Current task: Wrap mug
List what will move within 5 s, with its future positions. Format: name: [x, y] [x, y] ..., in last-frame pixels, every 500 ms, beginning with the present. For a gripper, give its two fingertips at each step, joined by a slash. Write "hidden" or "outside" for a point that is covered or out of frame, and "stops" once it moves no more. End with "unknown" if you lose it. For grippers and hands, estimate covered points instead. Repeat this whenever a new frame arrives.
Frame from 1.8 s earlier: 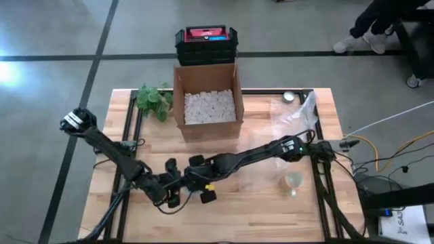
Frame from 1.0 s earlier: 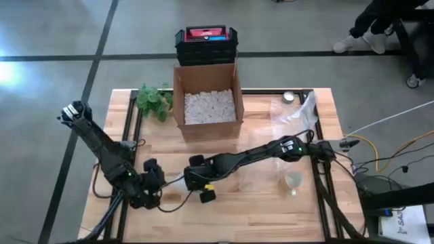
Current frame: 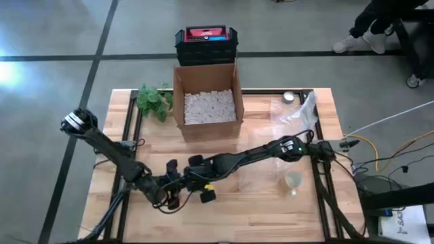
left gripper: [193, 180]/[194, 184] [195, 180]/[196, 184] [191, 180]/[192, 184] [174, 182]/[176, 189] [186, 182]/[188, 190] [195, 180]/[195, 183] [188, 180]/[189, 184] [170, 180]/[172, 187] [181, 178]/[184, 186] [189, 179]/[191, 184] [191, 180]/[192, 184]

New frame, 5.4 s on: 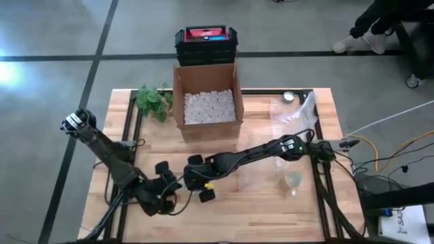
left gripper: [180, 180]/[182, 186] [186, 179]/[188, 185] [191, 176]/[191, 180] [193, 177]/[193, 181] [195, 178]/[195, 181] [195, 178]/[195, 181] [199, 181]/[199, 184] stops

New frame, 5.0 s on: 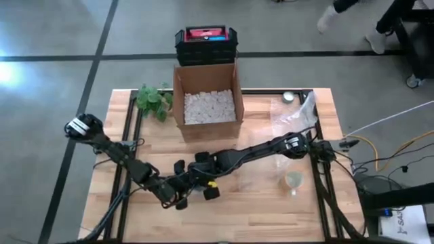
bubble-wrapped bundle: [201, 182] [201, 182] [201, 182] [201, 182] [201, 182] [201, 178] [203, 157] [206, 136] [208, 110] [208, 81] [207, 106]
left gripper: [201, 180]/[201, 184] [200, 176]/[201, 180] [201, 178]/[202, 181] [201, 178]/[202, 182] [201, 178]/[202, 182] [200, 177]/[202, 182] [195, 176]/[196, 180] [190, 176]/[191, 179] stops
right gripper: [192, 175]/[193, 180] [192, 177]/[193, 181] [195, 171]/[197, 178] [197, 174]/[202, 187] [194, 177]/[202, 191] [195, 174]/[201, 184] [201, 153]/[205, 164] [207, 132]/[209, 144] [211, 106]/[212, 119] [207, 76]/[211, 86] [201, 94]/[208, 102]

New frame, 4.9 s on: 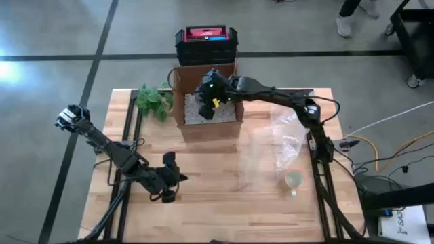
clear bubble wrap sheet: [277, 145] [277, 145] [277, 145] [277, 145] [273, 147] [263, 152] [253, 157] [245, 161] [239, 164] [235, 169] [232, 176]
left gripper: [188, 177]/[188, 179] [188, 177]/[188, 179] [188, 177]/[188, 179] [192, 180]/[192, 182] [197, 183]/[197, 185] [200, 183]/[200, 186] [203, 184]/[203, 186] [203, 180]/[202, 187] [195, 177]/[194, 183] [190, 176]/[188, 179] [188, 174]/[187, 178]
right gripper: [201, 95]/[207, 102] [202, 92]/[212, 102] [223, 92]/[230, 103] [251, 124]/[255, 136] [258, 161]/[261, 171] [239, 175]/[242, 182] [221, 188]/[223, 193] [217, 183]/[219, 187] [219, 173]/[220, 177] [224, 177]/[225, 181] [233, 187]/[234, 190]

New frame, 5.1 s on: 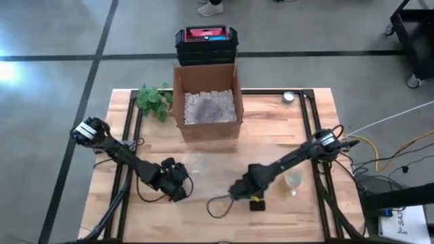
clear bubble wrap sheet: [231, 178] [229, 185] [230, 185] [227, 186] stops
left gripper: [188, 174]/[186, 178] [181, 170]/[180, 174] [196, 174]/[195, 176] [180, 168]/[178, 171] [176, 169]/[175, 172] [184, 171]/[183, 174] [196, 164]/[194, 168] [193, 162]/[192, 166] [193, 164]/[191, 171] stops
right gripper: [235, 188]/[236, 192] [253, 190]/[254, 196] [227, 174]/[229, 180] [235, 188]/[236, 192] [242, 195]/[243, 198] [244, 195]/[245, 198] [237, 188]/[240, 192] [245, 183]/[252, 193] [273, 172]/[283, 184] [285, 177]/[294, 186] [290, 181]/[295, 186]

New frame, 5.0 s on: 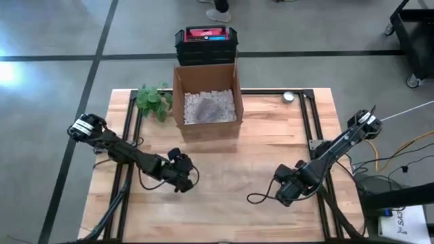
white mug: hidden hidden [224, 178] [215, 183] hidden [210, 186] stops
left gripper: [193, 164]/[191, 171] [193, 164]/[191, 171] [186, 171]/[185, 178] [177, 177]/[176, 184] [175, 178]/[175, 185] [177, 179]/[178, 186] [179, 181]/[180, 187] [182, 184]/[182, 188] [185, 184]/[185, 187] stops
right gripper: [290, 181]/[295, 186] [290, 180]/[294, 185] [245, 181]/[247, 186] [216, 186]/[218, 190] [211, 188]/[214, 193] [211, 185]/[216, 195] [233, 195]/[238, 207] [268, 202]/[272, 215] [266, 205]/[271, 217] [265, 207]/[270, 219] [263, 210]/[270, 220]

